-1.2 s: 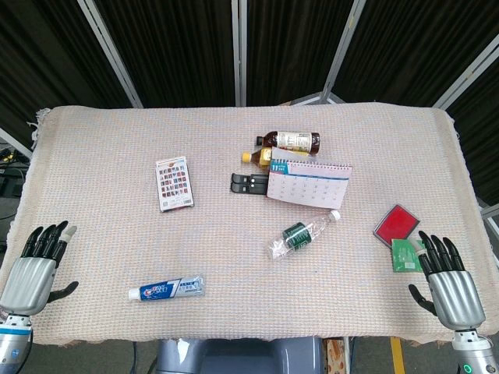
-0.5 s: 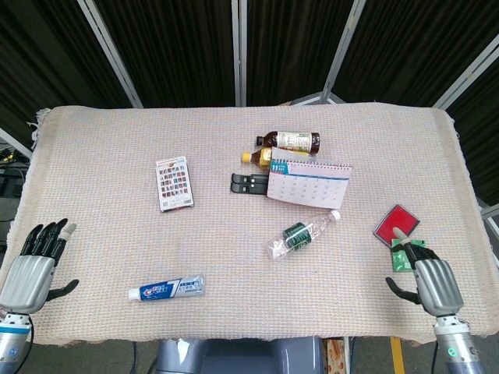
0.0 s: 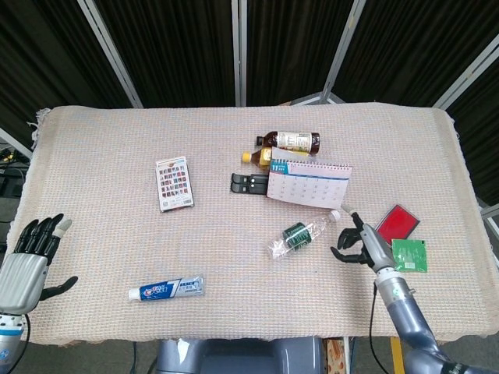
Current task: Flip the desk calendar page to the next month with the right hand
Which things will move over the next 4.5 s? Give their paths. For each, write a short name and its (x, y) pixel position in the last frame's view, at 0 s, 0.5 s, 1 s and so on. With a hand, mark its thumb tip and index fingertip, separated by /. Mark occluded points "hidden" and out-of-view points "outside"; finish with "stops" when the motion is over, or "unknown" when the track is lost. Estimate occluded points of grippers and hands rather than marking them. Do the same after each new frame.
spiral-bound desk calendar: (309, 182) (308, 180) (307, 177) (302, 173) (291, 170) (290, 168) (292, 165) (291, 172) (289, 184) (289, 184)
clear water bottle with green label: (302, 235) (299, 232) (292, 224) (284, 216) (280, 215) stops
black stapler: (253, 185) (253, 185) (253, 185) (249, 184) (240, 182) stops
left robot hand: (76, 278)/(70, 221) (75, 276)/(68, 219) (75, 276)/(66, 218) (73, 275)/(64, 217) (72, 275)/(62, 217) (71, 275)/(61, 216) (72, 275)/(62, 216) (75, 275)/(66, 216) (77, 276)/(69, 217) (77, 276)/(70, 217)
right robot hand: (331, 248)/(343, 206) (312, 232)/(327, 198) (306, 225)/(320, 192) (293, 216)/(308, 183) (276, 213)/(289, 174) (278, 184)/(293, 138) (290, 169)/(303, 122) (305, 181)/(313, 134) (328, 199)/(332, 149) (345, 210)/(346, 157)

